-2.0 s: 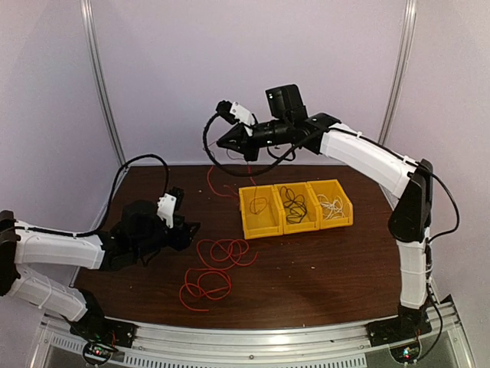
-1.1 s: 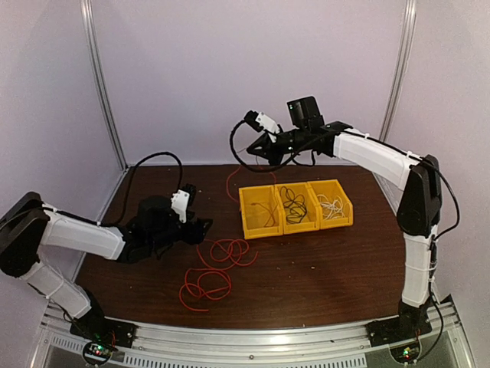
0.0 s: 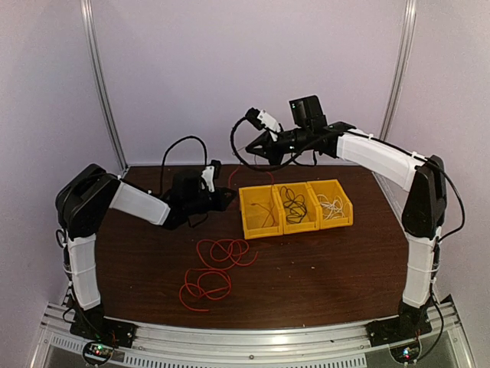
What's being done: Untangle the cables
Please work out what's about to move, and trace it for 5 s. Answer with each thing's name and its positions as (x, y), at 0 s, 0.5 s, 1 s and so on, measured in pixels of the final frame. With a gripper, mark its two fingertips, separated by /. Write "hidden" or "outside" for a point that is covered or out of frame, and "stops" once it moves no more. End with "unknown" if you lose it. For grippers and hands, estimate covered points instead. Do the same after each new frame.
thin red cable: (254, 189) (256, 184) (261, 193) (263, 204) (251, 202) (250, 200) (255, 204) (262, 212) (261, 215) (260, 215) (259, 211)
robot's left gripper: (236, 194)/(236, 194) (237, 163)/(237, 163) (256, 179)/(256, 179) (250, 198)/(257, 197) (230, 210)/(238, 212) (233, 212)/(242, 214) (235, 209)/(242, 210) (246, 200)/(253, 200) (228, 199)/(239, 201) (215, 209)/(227, 207) (220, 208)/(230, 204)
robot's right gripper: (248, 150)/(248, 150) (251, 147)/(251, 147) (258, 150)/(258, 150) (261, 171)/(261, 171) (245, 173)/(245, 173) (240, 171)/(240, 171) (252, 172)/(252, 171) (260, 191)/(261, 191) (262, 203)/(262, 203) (259, 211)/(264, 204) (251, 193)/(257, 184)

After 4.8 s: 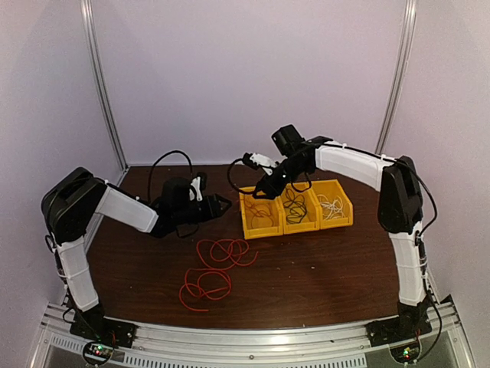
thin red cable: (259, 210) (260, 214) (260, 213) (259, 213) (257, 211) (256, 210) (254, 210) (249, 203) (252, 203) (261, 206) (261, 212)
robot's left gripper: (221, 208)/(231, 204) (220, 211)/(229, 206) (216, 211)/(225, 206) (211, 214)/(220, 209) (205, 213)/(215, 208) (204, 216)/(214, 211) (203, 216)/(214, 211) (204, 220)/(214, 215) (205, 222)/(215, 217) (217, 212)/(227, 207) (223, 203)/(233, 198)
robot's right gripper: (255, 198)/(261, 189) (251, 208)/(256, 199) (245, 203)/(249, 194) (240, 197)/(241, 192) (243, 194)/(246, 187) (238, 191)/(241, 185) (236, 189)/(236, 189) (237, 164)/(237, 164) (257, 172)/(257, 172) (273, 173)/(273, 172) (265, 183)/(265, 183)

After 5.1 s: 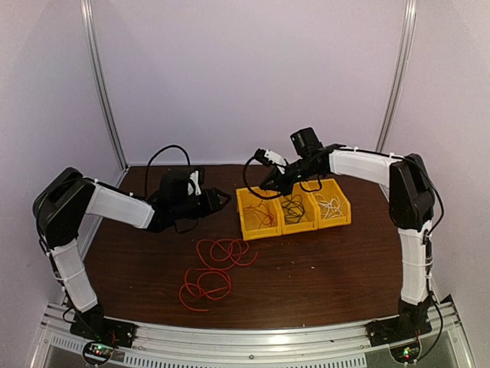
red cable: (226, 253) (226, 253) (226, 253) (226, 253) (224, 235) (221, 186) (221, 197) (223, 202) (222, 192) (227, 181) (252, 169)
robot's left gripper: (220, 203)/(230, 198) (200, 190)/(213, 186) (184, 214)/(198, 213) (187, 246)/(199, 245) (205, 243)/(205, 243) (202, 169)/(202, 169) (205, 181)/(206, 181) (202, 177)/(202, 177) (200, 186)/(200, 186) (216, 134)/(217, 134) (235, 134)/(235, 134)
robot's right gripper: (261, 188)/(261, 188) (254, 207)/(254, 207) (262, 195)/(266, 185) (247, 266)/(246, 256) (238, 261)/(238, 249) (228, 217)/(228, 203) (236, 187)/(240, 171) (242, 196)/(242, 195) (276, 166)/(276, 165) (297, 164)/(300, 162) (331, 185)/(335, 182)

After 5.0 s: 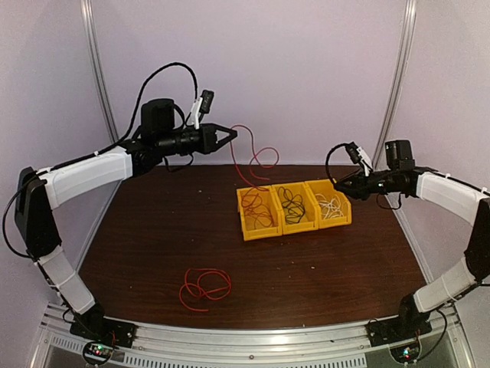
red cable: (253, 169) (258, 183) (258, 195) (259, 207) (260, 214) (257, 216) (253, 215) stops
robot's left gripper: (236, 134)/(236, 134) (242, 156)/(242, 156) (237, 180)/(238, 180) (251, 191)/(251, 191) (263, 202)/(263, 202) (262, 206)/(264, 206) (252, 204)/(262, 206) (240, 189)/(252, 193) (217, 188)/(230, 194) (172, 206)/(185, 209) (168, 219)/(181, 221)
robot's right gripper: (334, 186)/(338, 183) (342, 193)/(346, 190) (341, 192)/(346, 188) (341, 192)/(345, 189) (341, 193)/(345, 190) (340, 194)/(345, 190) (340, 194)/(345, 190) (340, 194)/(345, 190) (319, 194)/(323, 188) (248, 245)/(248, 236) (221, 297)/(216, 285)

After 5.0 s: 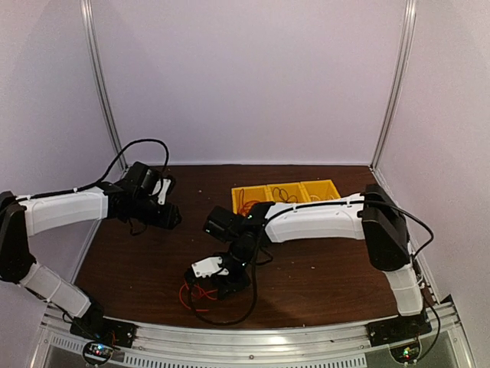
red cable: (204, 287) (198, 282) (208, 261) (216, 251) (218, 246) (222, 244) (231, 223) (243, 172) (250, 203) (254, 245) (258, 259)
robot's left gripper: (168, 218)/(181, 220) (170, 215)/(182, 218) (168, 231)/(177, 231) (198, 264)/(204, 271) (202, 269)/(208, 277) (217, 268)/(220, 272) (215, 258)/(215, 258) (148, 181)/(148, 181) (146, 179)/(146, 180) (192, 217)/(192, 217) (199, 233)/(204, 235)
robot's right gripper: (220, 297)/(215, 286) (203, 264)/(203, 264) (221, 219)/(221, 218) (225, 222)/(225, 222) (231, 215)/(231, 215) (232, 217)/(232, 217) (249, 185)/(249, 185) (347, 124)/(348, 124) (364, 138)/(364, 138) (316, 204)/(316, 204) (306, 206)/(308, 198)

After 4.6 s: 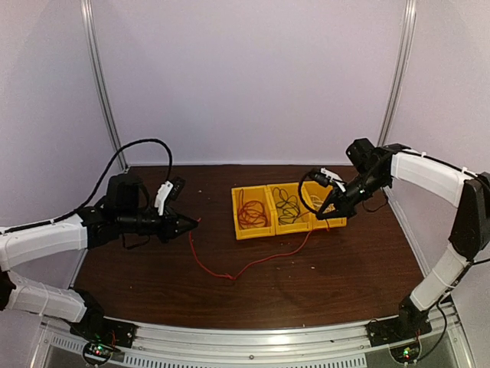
red cable: (255, 256) (259, 260) (262, 262) (262, 262) (262, 261) (259, 258) (255, 254) (256, 253) (257, 253) (258, 254) (259, 247)
robot's left gripper: (196, 224)/(197, 224) (195, 229)/(202, 233) (191, 233)/(198, 234) (186, 231)/(193, 232) (186, 232)/(194, 233) (186, 238)/(193, 240) (211, 239)/(215, 249) (222, 248)/(225, 258) (226, 252)/(228, 263) (231, 258)/(231, 264) (225, 244)/(225, 244)
robot's right gripper: (318, 217)/(318, 216) (293, 216)/(294, 205) (255, 276)/(253, 268) (245, 281)/(244, 275) (242, 280)/(241, 276) (241, 279)/(241, 279) (240, 261)/(240, 261) (242, 262)/(242, 262) (242, 259)/(242, 259) (242, 257)/(242, 257) (246, 247)/(246, 246)

